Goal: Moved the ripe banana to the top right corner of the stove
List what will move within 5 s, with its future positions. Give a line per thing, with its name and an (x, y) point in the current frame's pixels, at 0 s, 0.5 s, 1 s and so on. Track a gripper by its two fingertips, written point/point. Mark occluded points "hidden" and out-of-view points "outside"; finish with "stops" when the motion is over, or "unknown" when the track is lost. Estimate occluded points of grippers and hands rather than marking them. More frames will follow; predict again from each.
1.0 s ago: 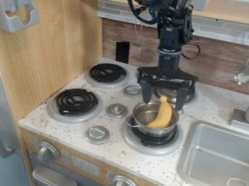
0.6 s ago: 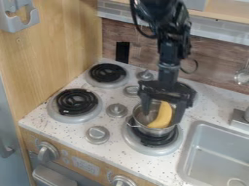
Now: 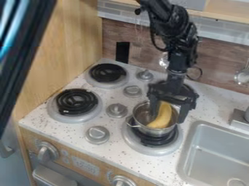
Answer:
yellow banana: (163, 115) (160, 115) (159, 115) (159, 115) (158, 115) (153, 114) (150, 114) (140, 95) (125, 62) (122, 73) (120, 84)
black robot gripper: (153, 115)/(180, 123) (149, 108)/(176, 114) (144, 99)/(171, 104) (140, 103)/(167, 109) (136, 109)/(162, 118) (134, 119)/(161, 127) (136, 121)/(158, 126) (129, 103)/(149, 106) (114, 71)/(134, 72) (112, 80)/(133, 82) (110, 88)/(132, 91)

